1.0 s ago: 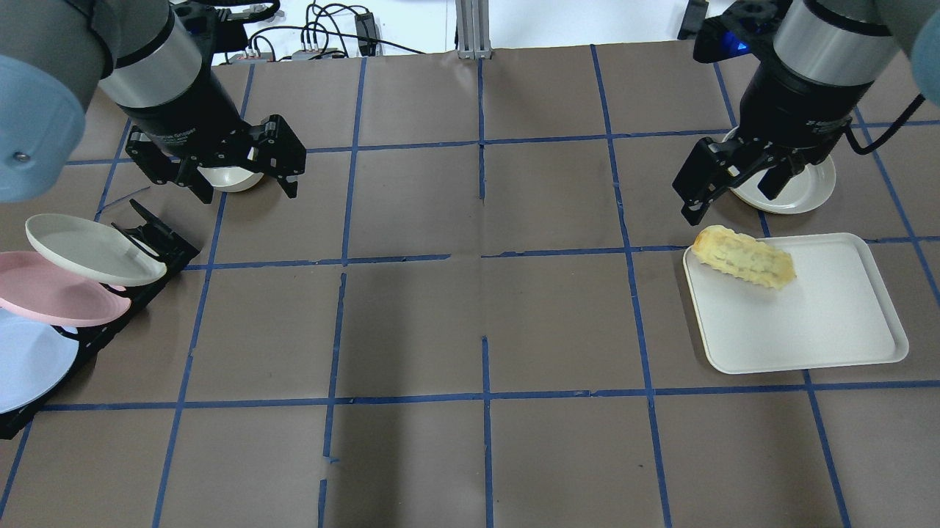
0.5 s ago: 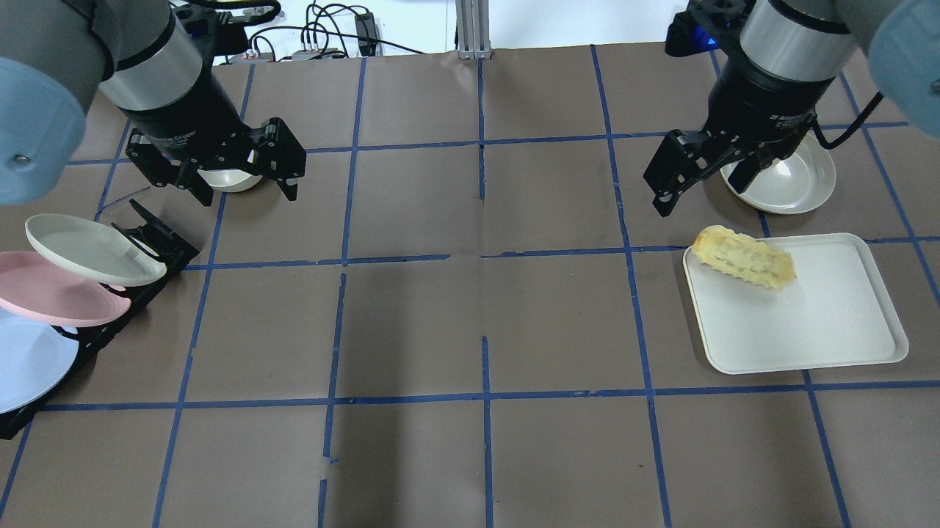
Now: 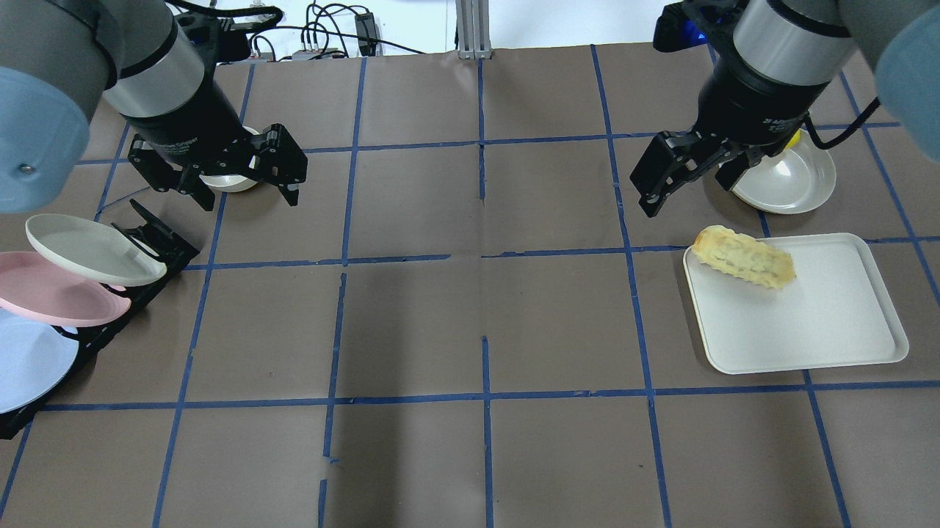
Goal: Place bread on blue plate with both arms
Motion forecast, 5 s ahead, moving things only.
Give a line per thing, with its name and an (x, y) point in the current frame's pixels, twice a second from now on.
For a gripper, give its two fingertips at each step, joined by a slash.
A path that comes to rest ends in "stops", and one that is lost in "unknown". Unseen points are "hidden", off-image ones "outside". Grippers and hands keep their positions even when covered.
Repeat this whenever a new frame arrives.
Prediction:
yellow bread: (743, 258) (743, 258) (743, 258) (743, 258) (743, 258) (740, 259) (754, 239) (788, 245) (805, 239) (761, 232) (757, 230)
robot's left gripper: (191, 220)/(267, 211) (68, 267)/(138, 250) outside outside outside outside outside outside outside outside outside
robot's right gripper: (656, 216)/(716, 183) (730, 229)/(761, 184) (735, 234)/(753, 190) (722, 261)/(740, 221) (720, 272)/(740, 236) (728, 252)/(737, 238) (745, 229)/(747, 226) (778, 228)/(780, 226) (783, 214)/(787, 210) (745, 212)/(750, 208) (740, 212)/(746, 207)

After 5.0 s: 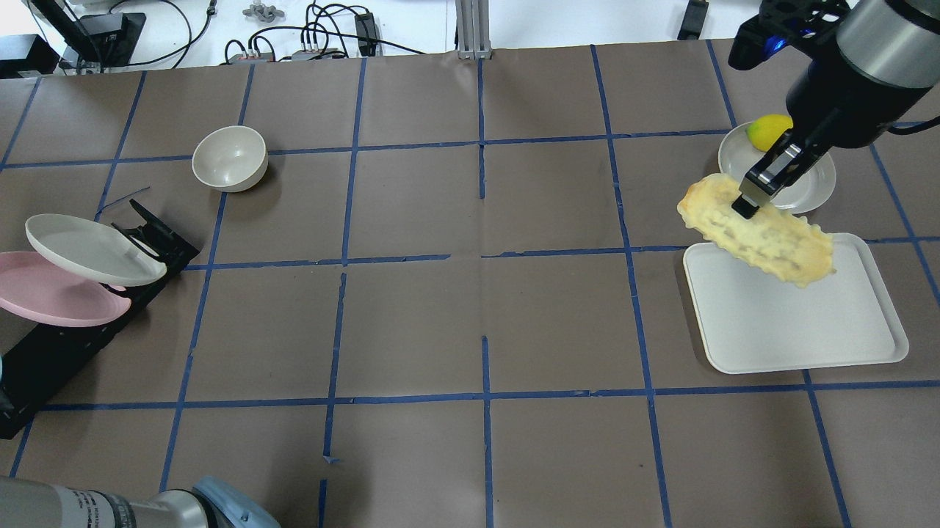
yellow bread: (756, 230) (755, 230) (753, 230) (747, 229) (737, 228) (698, 225) (636, 223) (562, 227) (526, 232) (508, 239) (505, 242)
blue plate: hidden (31, 373) (134, 335) (315, 291) (431, 270) (464, 266) (489, 266) stops
robot's left gripper: outside outside (62, 313)/(67, 313) (254, 275)/(259, 275) (381, 265)/(385, 263) (434, 264)/(438, 262) (437, 257)/(444, 255) (393, 238)/(429, 226) (281, 237)/(336, 229) (212, 222)/(281, 220) (197, 205)/(272, 207)
robot's right gripper: (740, 212)/(746, 207) (739, 212)/(745, 206) (737, 213)/(744, 206) (730, 213)/(738, 205) (730, 213)/(739, 206) (723, 214)/(731, 207) (628, 205)/(636, 199) (533, 207)/(541, 202) (499, 215)/(509, 209) (481, 221)/(516, 197) (550, 204)/(594, 173)

